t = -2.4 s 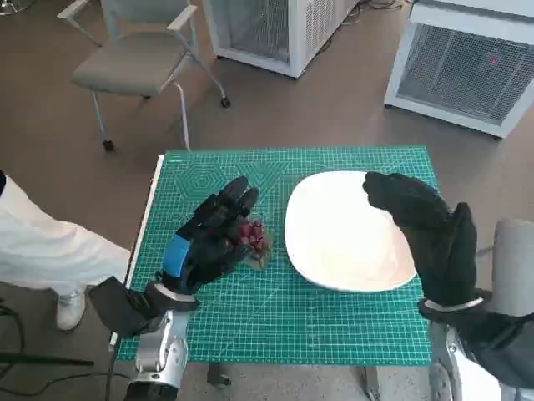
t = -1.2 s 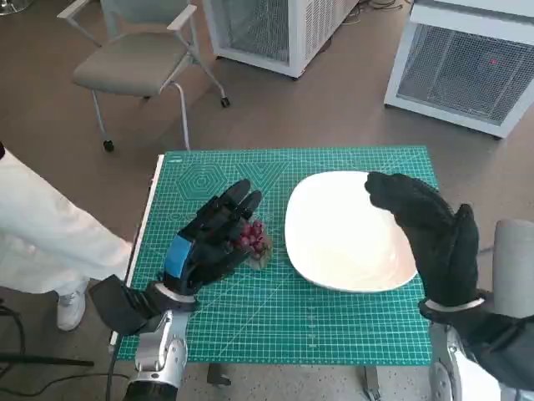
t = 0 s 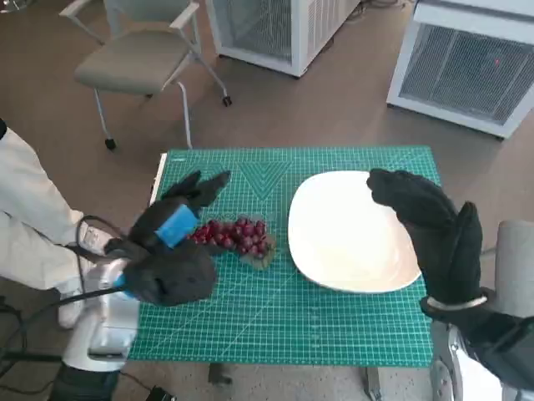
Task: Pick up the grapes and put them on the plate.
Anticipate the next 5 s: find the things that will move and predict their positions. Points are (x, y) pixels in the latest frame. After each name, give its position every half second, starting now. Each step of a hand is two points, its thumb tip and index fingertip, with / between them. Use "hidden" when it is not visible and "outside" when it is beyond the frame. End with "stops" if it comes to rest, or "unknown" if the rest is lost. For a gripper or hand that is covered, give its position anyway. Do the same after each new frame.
bunch of red grapes: (231, 239) (231, 239) (231, 239) (231, 239) (231, 239) (231, 239) (231, 239) (231, 239) (233, 237) (234, 233) (240, 217)
left black-gloved robot hand: (228, 174)/(199, 173) (244, 182)/(214, 180) (256, 188)/(226, 185) (259, 209)/(241, 199) (259, 225)/(252, 209) (256, 229)/(253, 209) (254, 233)/(254, 209) (253, 236)/(256, 210) (253, 237)/(259, 212) (253, 234)/(260, 209) (259, 215)/(266, 187)
right black-gloved robot hand: (470, 205)/(373, 173) (472, 206)/(374, 173) (476, 208)/(378, 174) (477, 208)/(379, 175) (477, 209)/(379, 176) (478, 210)/(380, 176) (479, 210)/(381, 177) stops

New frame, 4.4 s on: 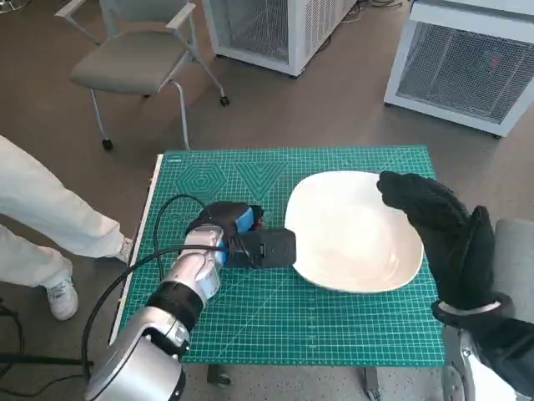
bunch of red grapes: (233, 236) (239, 220) (245, 204) (252, 190) (259, 192) (292, 192) (345, 210) (370, 222) (373, 222) (377, 222) (378, 222)
left black-gloved robot hand: (252, 237)/(259, 213) (258, 218)/(264, 191) (264, 200)/(270, 170) (269, 195)/(276, 158) (275, 198)/(283, 160) (309, 196)/(315, 159) (355, 199)/(360, 163) (369, 200)/(376, 165) (365, 195)/(374, 164) (360, 191)/(371, 163) (330, 183)/(342, 141)
right black-gloved robot hand: (481, 209)/(383, 175) (483, 209)/(384, 175) (484, 209)/(385, 175) (486, 207)/(386, 173) (492, 208)/(389, 172) (500, 210)/(395, 171) (508, 216)/(403, 175) (512, 221)/(406, 178) (513, 222)/(408, 178) stops

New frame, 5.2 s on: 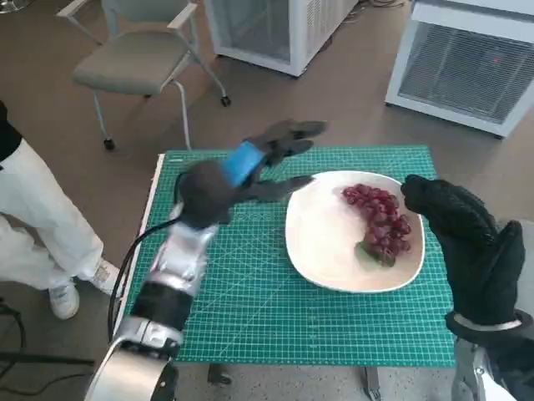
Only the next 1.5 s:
left black-gloved robot hand: (311, 179)/(324, 126) (249, 172)/(237, 153) (249, 178)/(234, 161) (251, 180)/(236, 164)

